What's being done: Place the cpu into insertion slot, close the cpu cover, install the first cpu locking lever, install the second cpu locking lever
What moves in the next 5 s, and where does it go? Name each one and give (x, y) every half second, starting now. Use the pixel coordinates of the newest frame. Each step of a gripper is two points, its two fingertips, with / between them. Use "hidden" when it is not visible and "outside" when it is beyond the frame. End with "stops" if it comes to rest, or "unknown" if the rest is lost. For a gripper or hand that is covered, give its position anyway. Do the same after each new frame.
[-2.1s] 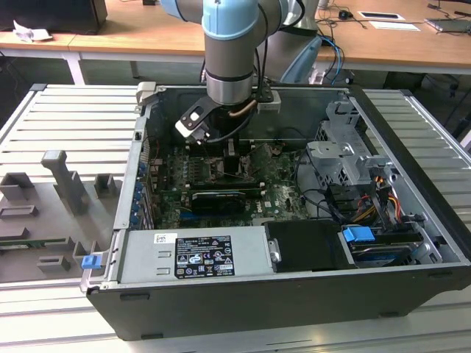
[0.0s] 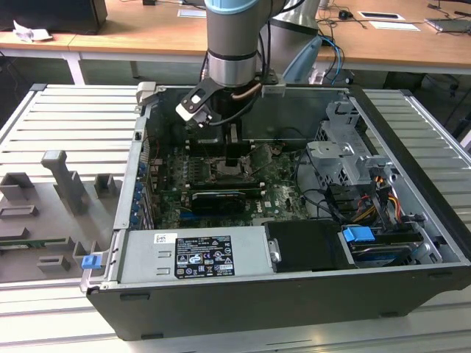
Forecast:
gripper: (231, 170)/(229, 156) (231, 166)/(230, 162) (231, 164)/(231, 164) (231, 164)/(231, 163) (231, 163)/(231, 163) (231, 162)/(231, 162) (231, 162)/(231, 161) (231, 161)/(231, 161) (233, 160)/(233, 160) stops

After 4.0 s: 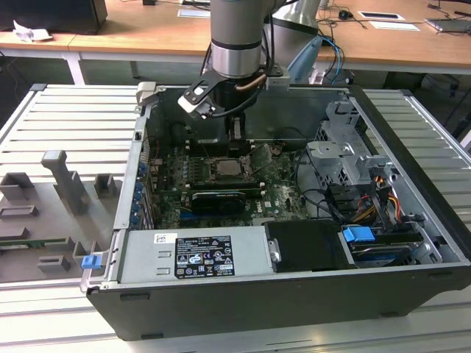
gripper: (233, 160)/(233, 160) (234, 160)/(234, 160) (235, 160)/(235, 160) (236, 159)/(236, 159) (237, 157)/(237, 157) (237, 156)/(237, 156) (242, 156)/(242, 156) (242, 156)/(242, 155) (243, 153)/(243, 153) (251, 151)/(251, 151) (258, 151)/(258, 151)

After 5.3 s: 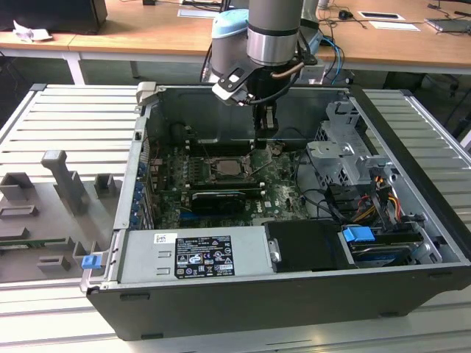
gripper: (261, 151)/(261, 151) (263, 151)/(263, 151) (265, 151)/(265, 151) (267, 151)/(267, 151) (270, 151)/(269, 151) (272, 151)/(272, 151) (275, 151)/(274, 151) (277, 151)/(277, 151) (280, 152)/(280, 152) stops

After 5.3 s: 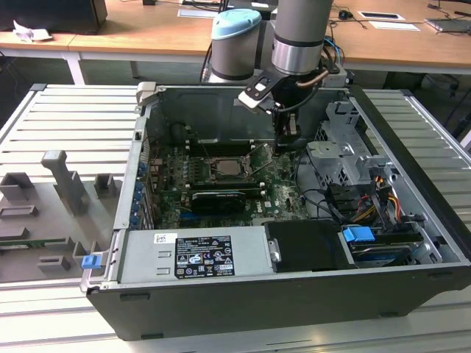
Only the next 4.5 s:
metal CPU socket cover: (259, 159) (257, 158) (254, 157) (252, 157) stops
gripper: (279, 156)/(279, 156) (276, 156)/(276, 156) (270, 157)/(270, 156) (268, 157)/(268, 156) (267, 157)/(267, 156) (266, 157)/(266, 156) (265, 157)/(265, 156) stops

